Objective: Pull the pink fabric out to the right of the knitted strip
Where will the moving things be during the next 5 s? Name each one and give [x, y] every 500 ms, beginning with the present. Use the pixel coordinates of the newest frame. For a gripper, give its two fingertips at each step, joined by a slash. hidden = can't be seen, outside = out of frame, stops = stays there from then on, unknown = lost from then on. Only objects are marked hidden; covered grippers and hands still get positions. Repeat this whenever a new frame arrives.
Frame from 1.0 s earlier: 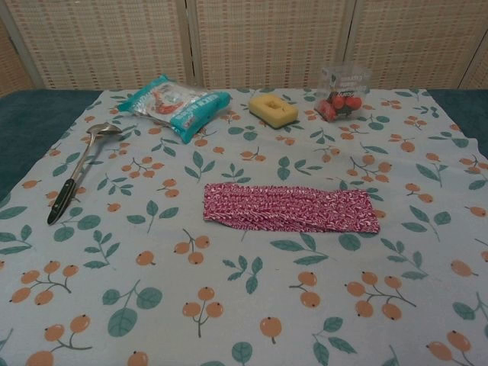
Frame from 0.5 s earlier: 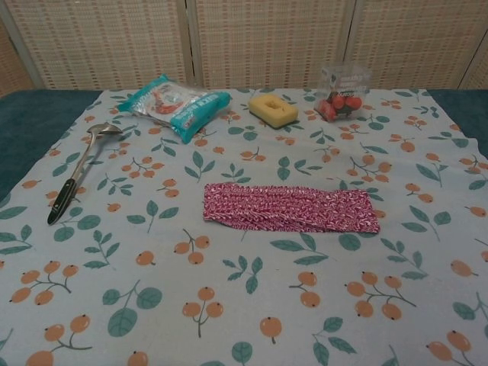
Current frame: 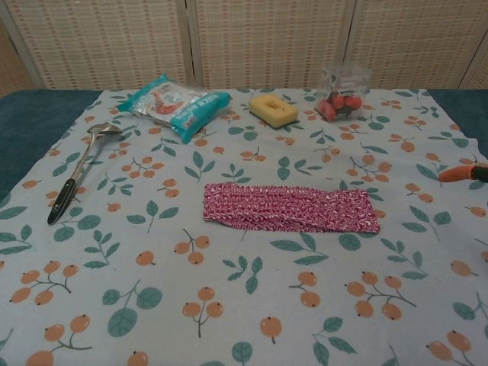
pink patterned rectangular fabric piece: hidden hidden hidden [368, 212] [392, 218] [443, 239] [454, 245] stops
pink patterned square fabric piece: hidden hidden hidden hidden hidden hidden hidden hidden [363, 208] [392, 197] [427, 195]
robot gripper with orange fingertips: [439, 177]/[441, 180] [371, 210]/[374, 213] [366, 215]/[369, 217] [371, 215]/[374, 218] [406, 220]/[408, 223] [456, 233]/[458, 237] [442, 219]/[444, 222] [385, 210]/[387, 213] [369, 208]/[372, 211] [401, 198]/[403, 201] [438, 192]/[440, 195]

